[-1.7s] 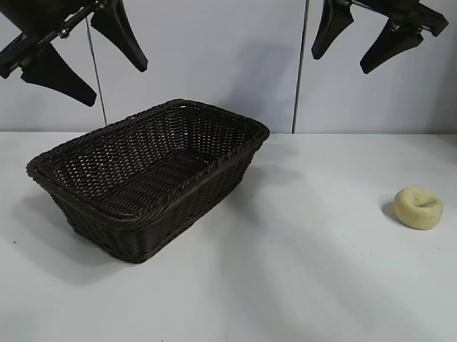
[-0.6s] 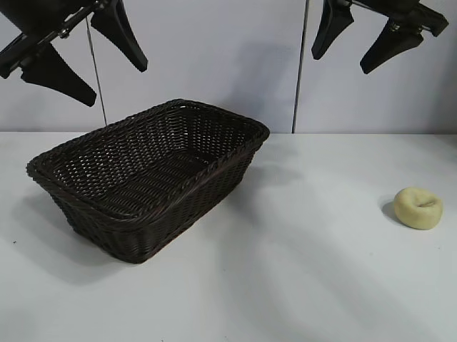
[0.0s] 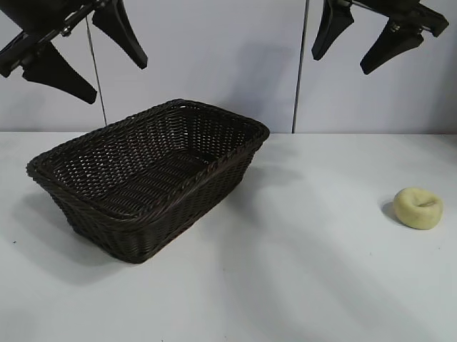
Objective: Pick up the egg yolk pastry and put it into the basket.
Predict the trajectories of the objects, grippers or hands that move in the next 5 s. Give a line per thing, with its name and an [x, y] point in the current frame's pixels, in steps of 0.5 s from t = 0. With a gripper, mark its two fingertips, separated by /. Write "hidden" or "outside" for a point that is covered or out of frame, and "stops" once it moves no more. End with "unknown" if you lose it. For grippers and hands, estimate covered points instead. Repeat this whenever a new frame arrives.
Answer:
dark wicker basket: [147, 178] [147, 178] [147, 178] [147, 178] [147, 178] [153, 178] [169, 169] [188, 161] [201, 169] [209, 180] [216, 185]
left gripper: [93, 102]/[144, 67] [42, 123]/[106, 87] [18, 156]/[84, 115] [23, 195]/[81, 146] [45, 221]/[97, 173] [68, 220]/[86, 196] [81, 201]/[88, 187] [87, 180]/[96, 171] [89, 172]/[101, 169] [102, 169]/[116, 168] [116, 173]/[130, 171]

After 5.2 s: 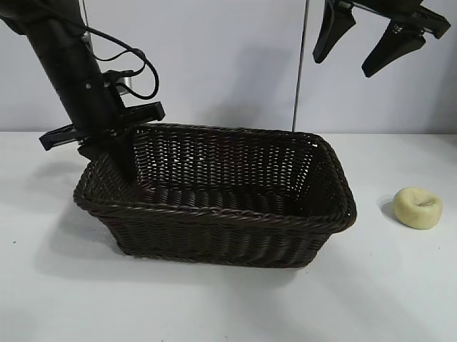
left gripper: [117, 183]/[131, 181] [101, 180]/[153, 173] [80, 128]/[134, 115] [83, 115]/[138, 91] [97, 118]/[150, 87] [101, 117]/[154, 85] stops
right gripper: [317, 63]/[366, 76] [317, 63]/[367, 77] [317, 63]/[367, 77] [317, 62]/[366, 76] [321, 67]/[371, 80] [347, 85]/[398, 90] [371, 128]/[423, 125] [399, 147]/[453, 148] [406, 170]/[455, 171] [412, 193]/[456, 194] [421, 205]/[451, 203]

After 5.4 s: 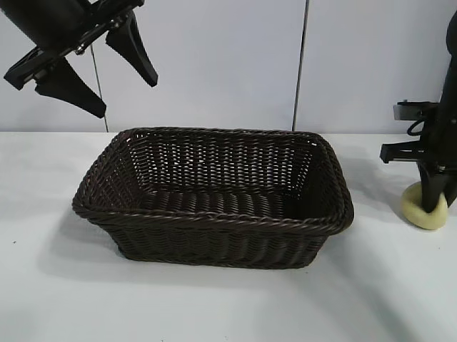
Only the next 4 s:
yellow egg yolk pastry: [424, 206] [416, 157] [407, 108] [331, 90] [267, 127] [247, 190] [245, 203] stops
right gripper: [428, 212]/[444, 209] [419, 164]/[435, 159] [410, 115]/[426, 109] [334, 97]/[348, 91] [271, 134]/[284, 128] [239, 156]/[276, 154] [260, 139]/[303, 143] [291, 115]/[335, 124] [323, 90]/[367, 105]

